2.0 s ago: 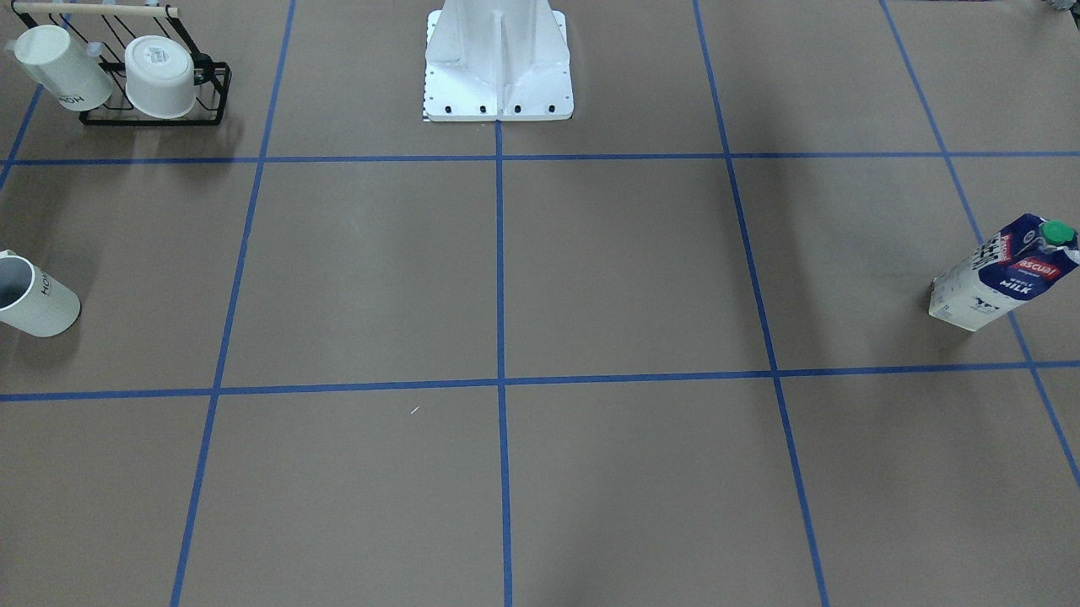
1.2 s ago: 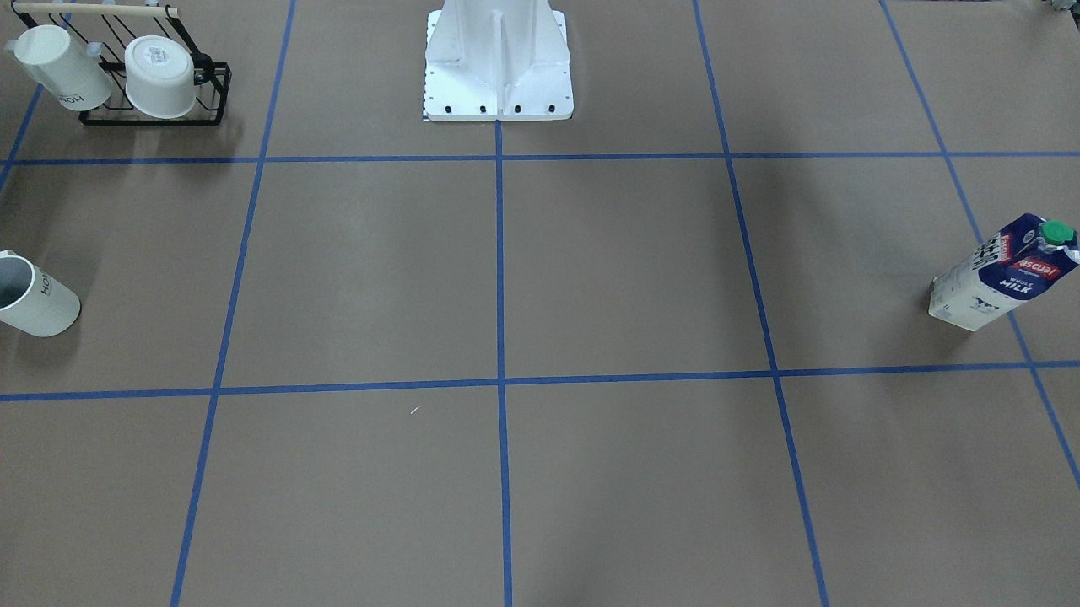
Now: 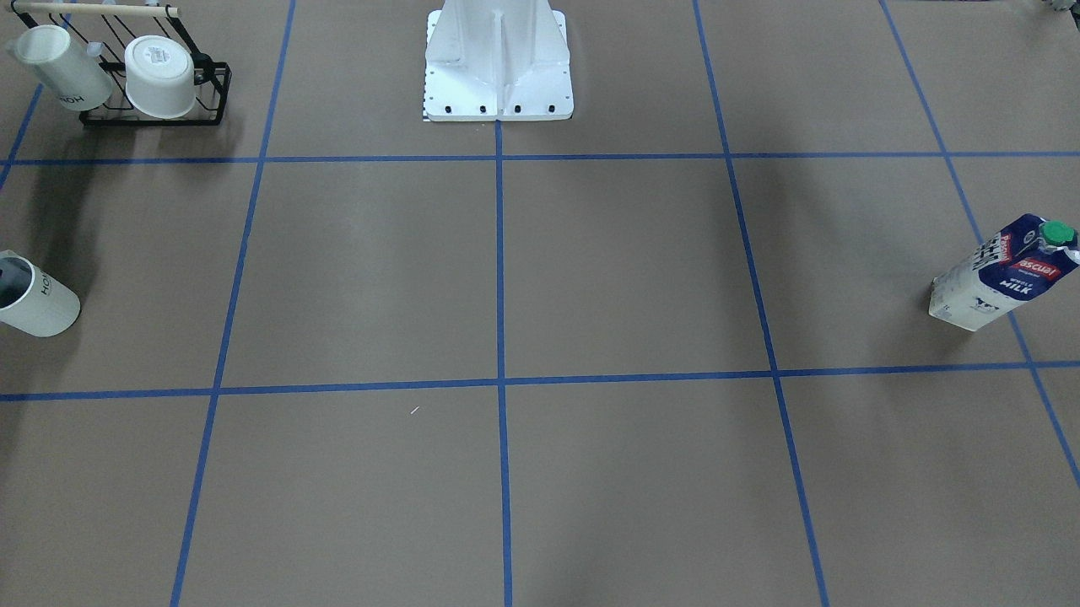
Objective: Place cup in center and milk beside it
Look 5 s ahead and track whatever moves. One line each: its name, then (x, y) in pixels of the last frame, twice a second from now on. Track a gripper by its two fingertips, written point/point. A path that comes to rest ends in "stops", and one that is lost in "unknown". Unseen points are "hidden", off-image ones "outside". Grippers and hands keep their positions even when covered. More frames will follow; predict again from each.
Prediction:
white mug: (35, 295) (39, 290) (89, 286) (225, 285) (361, 284) (428, 279) (454, 273) (480, 267) (487, 268) stops
robot's right gripper: outside outside outside (127, 323)/(124, 323) (343, 296)/(340, 296) (412, 269)/(409, 268) (449, 259)/(446, 258) (455, 257)/(452, 256) (468, 262)/(464, 261) (490, 265)/(442, 258) (320, 307)/(235, 308)

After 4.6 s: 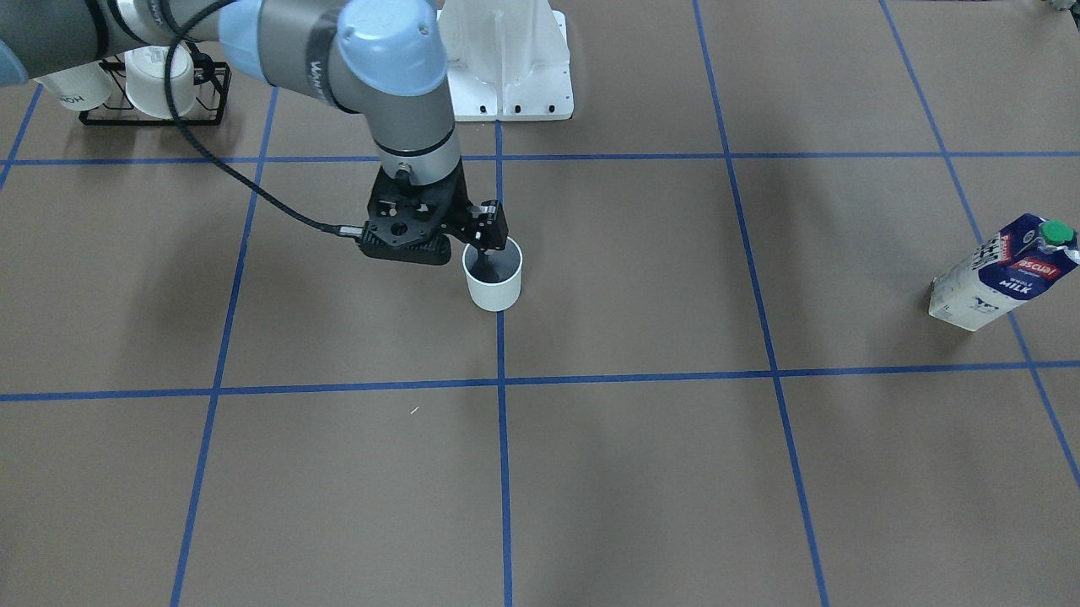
blue and white milk carton: (1002, 273) (1002, 273) (1002, 273) (1002, 273) (1002, 273) (1002, 273) (1002, 273) (1002, 273) (984, 272) (963, 272) (912, 269)
robot's left gripper: outside outside outside outside outside/(1030, 237) outside/(1018, 233) (1067, 262)/(1001, 244) (1034, 265)/(989, 252) (1029, 266)/(990, 254) (1010, 260)/(974, 249) (969, 254)/(942, 251)
robot's right gripper: (475, 265)/(408, 258) (216, 328)/(124, 334) outside outside outside stops

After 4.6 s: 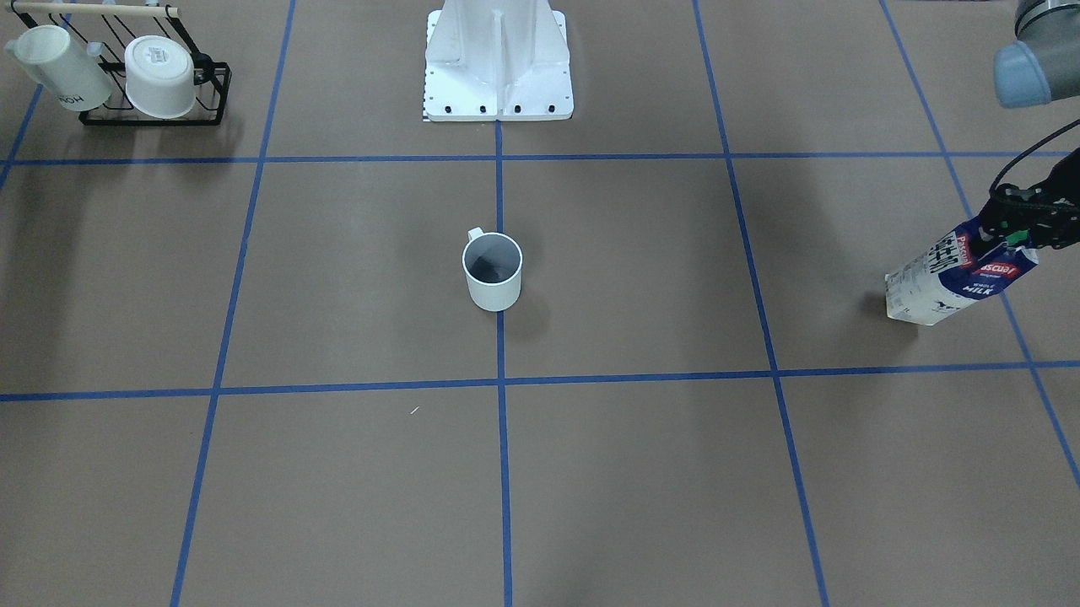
blue and white milk carton: (957, 271) (893, 268) (818, 264) (722, 256) (626, 248) (563, 244) (562, 249) stops
robot's left gripper: (1001, 259)/(970, 251) (956, 251)/(929, 247) (834, 250)/(807, 249) (668, 220)/(636, 224) (595, 217)/(563, 219) (575, 223)/(543, 224) (585, 229)/(536, 230) (603, 211)/(533, 207) (751, 235)/(677, 225) (1039, 278)/(960, 270) outside

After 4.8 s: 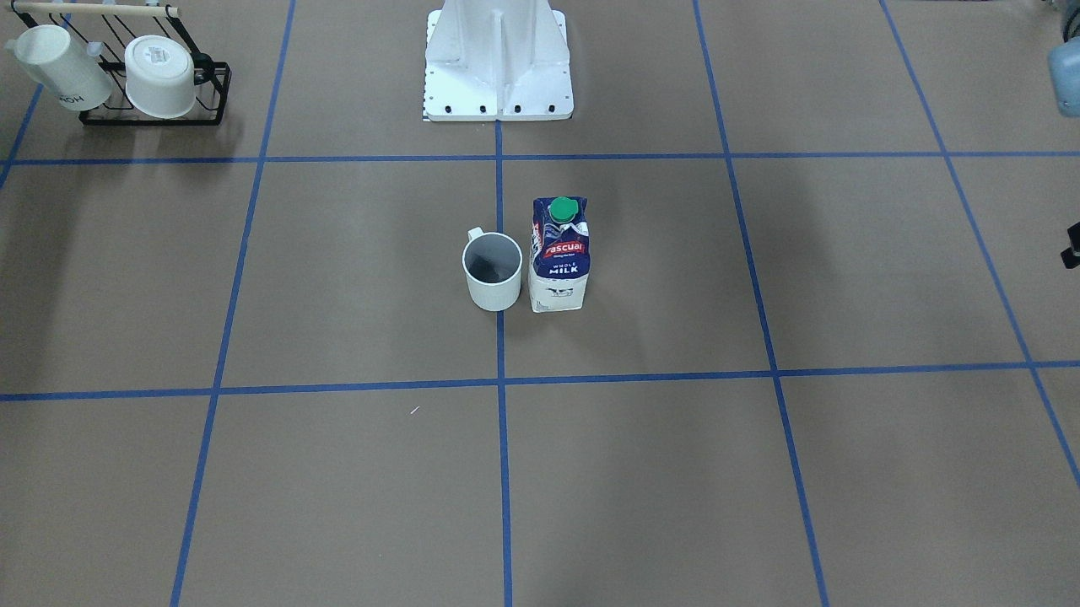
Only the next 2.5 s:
robot's left gripper: outside/(1062, 264) outside outside outside stops

